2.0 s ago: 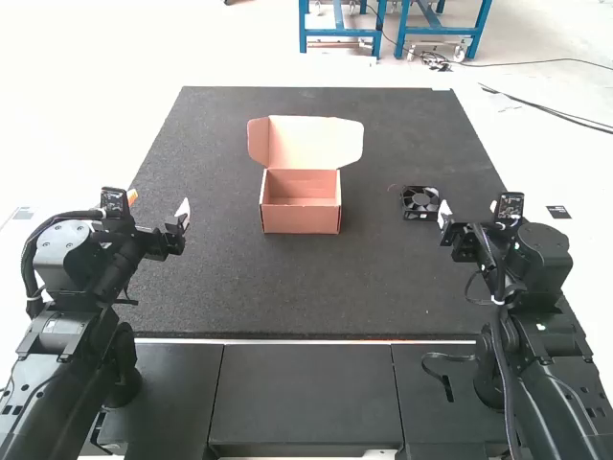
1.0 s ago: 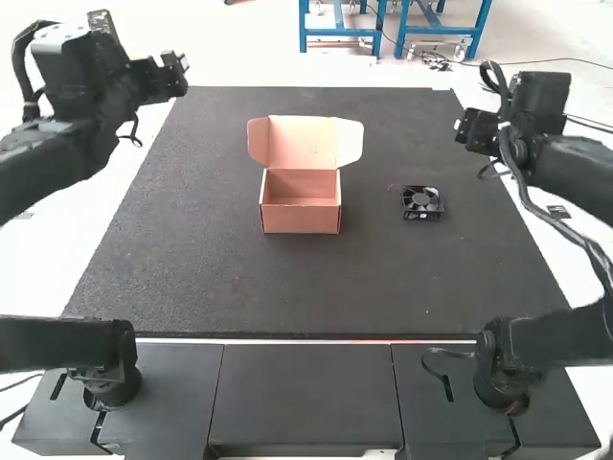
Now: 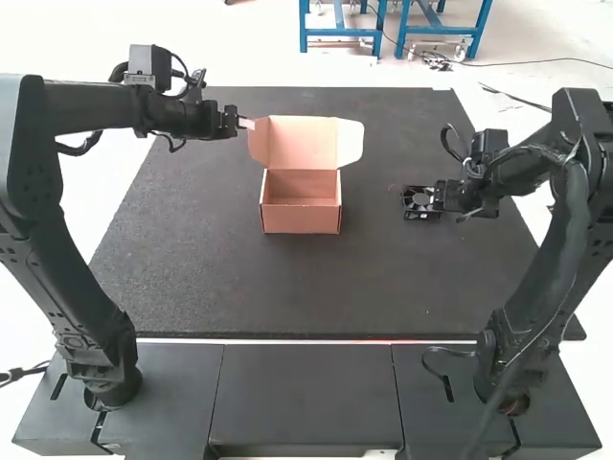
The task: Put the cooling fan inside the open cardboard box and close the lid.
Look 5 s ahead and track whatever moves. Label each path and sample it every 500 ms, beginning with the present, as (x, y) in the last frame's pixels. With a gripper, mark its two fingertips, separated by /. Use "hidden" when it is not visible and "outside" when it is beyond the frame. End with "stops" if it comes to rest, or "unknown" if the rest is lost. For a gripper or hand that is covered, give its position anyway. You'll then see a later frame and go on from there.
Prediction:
black cooling fan: (421, 202) (421, 202) (421, 202) (421, 202) (421, 202) (417, 210) (409, 208) (366, 188) (308, 178) (301, 171) (303, 179)
robot's left gripper: (219, 131)/(249, 126) (224, 126)/(254, 122) (223, 125)/(253, 121) (223, 124)/(253, 119) (223, 124)/(253, 120) (223, 130)/(252, 125) (226, 130)/(255, 125) (227, 124)/(257, 119) (233, 83)/(266, 79) (224, 62)/(257, 64) (214, 52)/(246, 54)
robot's right gripper: (437, 203)/(473, 206) (433, 201)/(468, 203) (435, 202)/(462, 203) (433, 203)/(446, 204) (434, 205)/(442, 205) (435, 206)/(435, 206) (431, 205)/(432, 205) (389, 183)/(389, 183) (324, 176)/(324, 176) (321, 161)/(321, 161) (322, 170)/(322, 170)

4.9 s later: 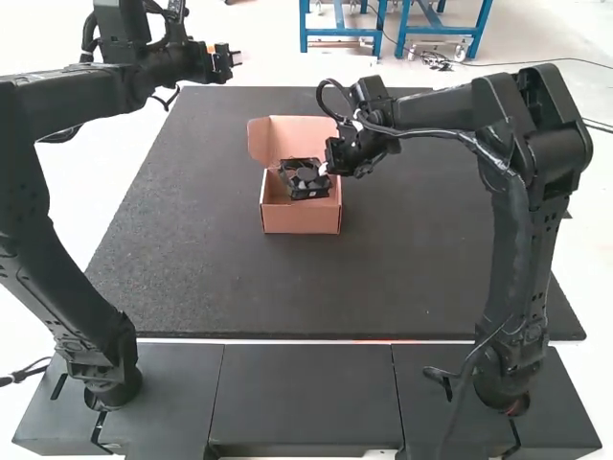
black cooling fan: (304, 178) (302, 180) (301, 189) (301, 198) (301, 205) stops
robot's left gripper: (212, 50)/(245, 52) (225, 64)/(254, 65) (225, 64)/(254, 66) (228, 80)/(256, 78) (235, 125)/(261, 125) (221, 116)/(249, 116) (217, 112)/(245, 113) stops
robot's right gripper: (323, 172)/(323, 172) (319, 174)/(319, 174) (315, 173)/(325, 173) (307, 148)/(330, 148) (334, 123)/(364, 122) (338, 122)/(367, 118) (341, 131)/(370, 127) (340, 133)/(365, 129) (341, 133)/(363, 129) (349, 127)/(355, 126) (351, 128)/(354, 128)

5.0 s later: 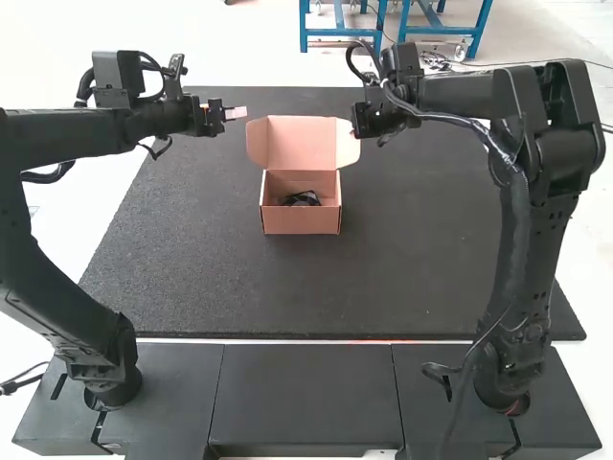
robot's left gripper: (214, 110)/(241, 110) (214, 110)/(241, 110) (218, 116)/(244, 115) (260, 118)/(282, 121) (263, 117)/(283, 119) (246, 120)/(263, 122) (241, 118)/(257, 121) (256, 120)/(265, 122) (260, 124)/(263, 125) (261, 122)/(261, 122) (260, 127)/(260, 127)
robot's right gripper: (351, 128)/(354, 128) (360, 130)/(361, 130) (358, 130)/(359, 130) (353, 129)/(353, 129) (352, 129)/(352, 129) (352, 129)/(352, 129) (348, 130)/(349, 130) (349, 131)/(350, 131) (349, 131)/(349, 131) (349, 132)/(349, 132) (339, 134)/(339, 133)

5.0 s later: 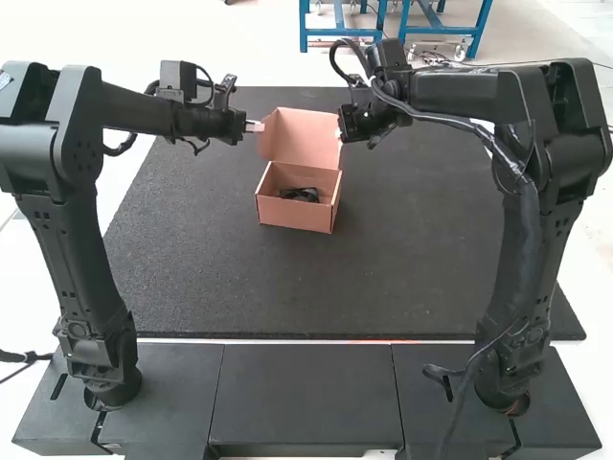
cardboard box with hinged lid: (300, 171) (299, 173) (293, 183) (289, 191) (289, 191) (288, 191) (288, 191) (288, 191) (288, 200) stops
robot's left gripper: (260, 127)/(260, 127) (259, 152)/(259, 152) (249, 171)/(249, 171) (244, 186)/(244, 186) (240, 194)/(248, 198) (234, 186)/(252, 193) (243, 65)/(258, 79) (293, 116)/(307, 121) (287, 157)/(302, 162) (283, 189)/(297, 197) (286, 193)/(300, 203)
robot's right gripper: (339, 134)/(339, 133) (330, 155)/(331, 155) (330, 183)/(331, 183) (328, 199)/(329, 199) (328, 215)/(335, 213) (319, 224)/(347, 212) (324, 238)/(352, 225) (323, 224)/(352, 211) (321, 216)/(351, 204) (322, 211)/(352, 199) (327, 214)/(357, 202)

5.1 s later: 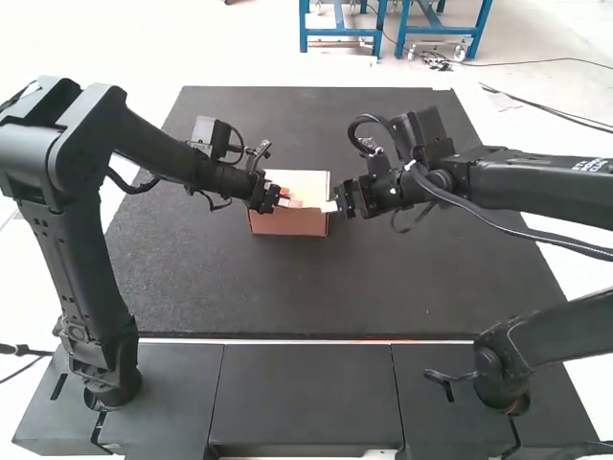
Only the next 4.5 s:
robot's left gripper: (286, 192)/(300, 203) (240, 101)/(262, 115) (157, 121)/(201, 141) (157, 143)/(203, 169) (135, 175)/(185, 199) (110, 182)/(163, 199) (103, 205)/(155, 210) (103, 205)/(155, 209) (145, 199)/(192, 211) (143, 199)/(191, 211)
robot's right gripper: (327, 207)/(357, 195) (390, 113)/(433, 110) (468, 152)/(518, 159) (493, 143)/(549, 152) (514, 154)/(574, 167) (476, 168)/(527, 172) (452, 208)/(497, 209) stops

